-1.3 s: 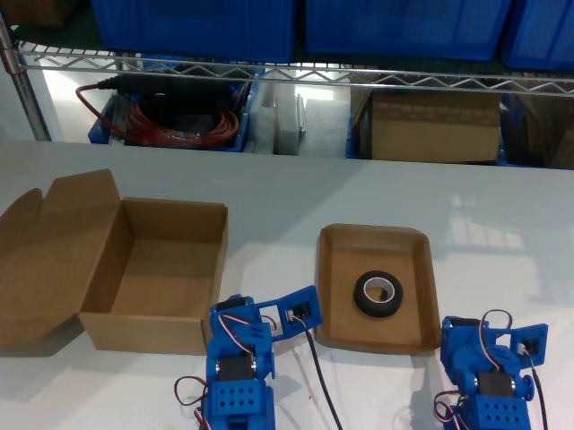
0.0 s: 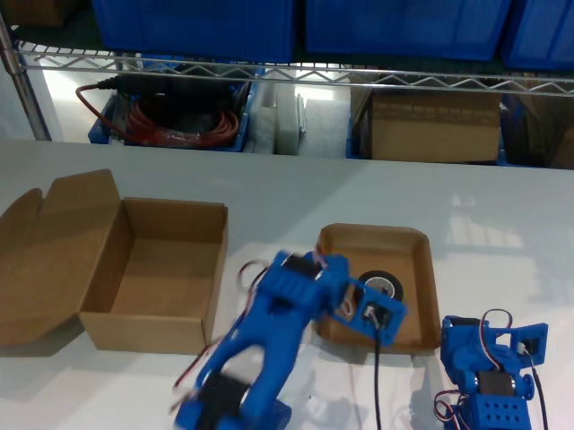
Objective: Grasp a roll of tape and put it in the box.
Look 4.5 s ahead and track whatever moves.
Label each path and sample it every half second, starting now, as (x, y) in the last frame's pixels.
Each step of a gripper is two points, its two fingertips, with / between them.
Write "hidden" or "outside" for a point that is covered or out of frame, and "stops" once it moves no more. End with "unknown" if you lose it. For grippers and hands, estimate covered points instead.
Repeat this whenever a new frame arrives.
black tape roll: (378, 294) (378, 294) (378, 294) (359, 285) (268, 238) (190, 211) (168, 262) (155, 293) stops
left gripper: (325, 292)/(298, 281) (342, 294)/(317, 284) (359, 296)/(336, 286) (356, 289)/(335, 280) (269, 245)/(251, 243) (197, 217)/(180, 221) (184, 252)/(161, 259) (208, 288)/(185, 292) (256, 314)/(242, 314) (254, 322)/(245, 323)

